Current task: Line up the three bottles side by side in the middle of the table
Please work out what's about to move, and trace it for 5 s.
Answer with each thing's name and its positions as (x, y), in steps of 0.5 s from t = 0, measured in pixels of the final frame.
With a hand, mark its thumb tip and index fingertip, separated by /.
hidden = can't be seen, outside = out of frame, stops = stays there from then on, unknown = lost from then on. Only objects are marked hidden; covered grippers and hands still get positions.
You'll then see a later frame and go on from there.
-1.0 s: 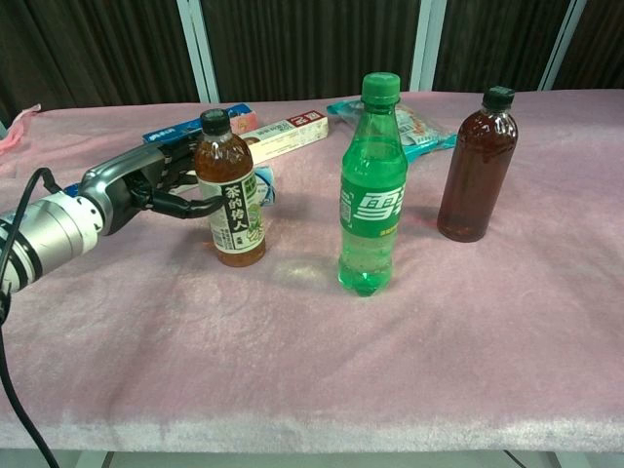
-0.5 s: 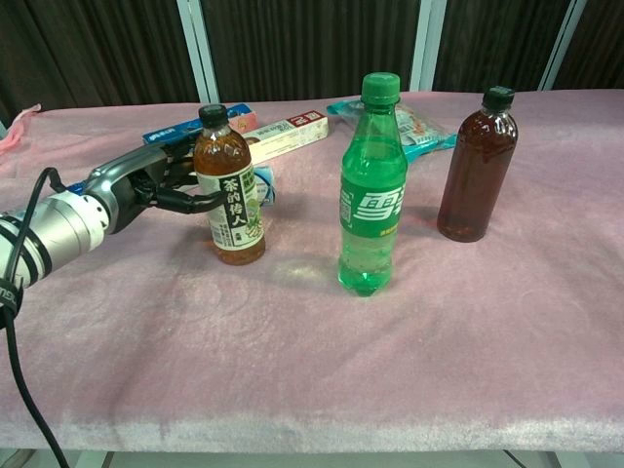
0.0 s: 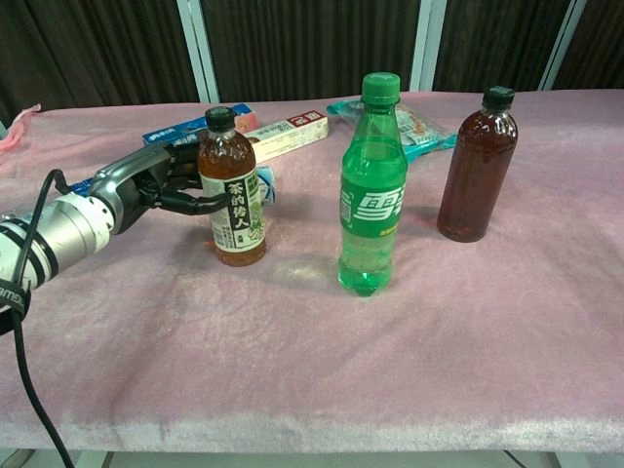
labeled iced tea bottle: (231, 191) (234, 163) (281, 189) (283, 207) (281, 220) (281, 225) stops
left robot hand: (231, 197)/(222, 139) (232, 175)/(218, 113) (283, 204)/(265, 139) (284, 223)/(269, 157) (282, 234)/(268, 169) (282, 239)/(268, 173) (279, 242)/(264, 171) (220, 237)/(215, 146) (139, 228)/(145, 126) outside outside
right robot hand: outside outside outside outside outside outside outside outside outside (534, 169)/(528, 94) (484, 178)/(489, 119)

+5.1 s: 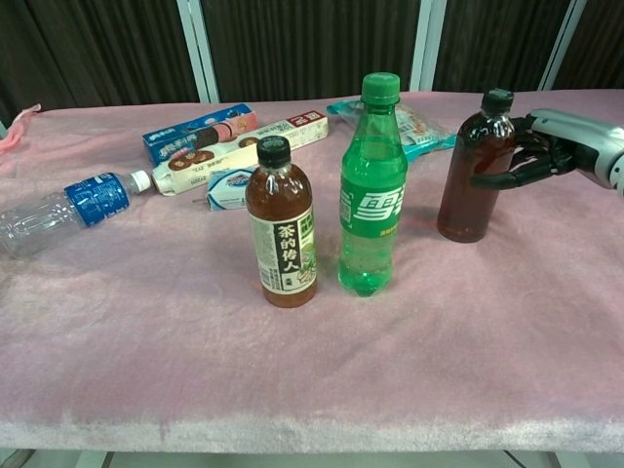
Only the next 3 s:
unlabeled dark brown bottle: (477, 171) (482, 161) (470, 191) (456, 208) (445, 208) (433, 204) (435, 204)
right robot hand: (471, 180)/(480, 126) (470, 163)/(490, 106) (459, 196)/(480, 134) (445, 214)/(464, 151) (453, 212)/(459, 136) (514, 193)/(498, 85) (583, 179)/(564, 54)

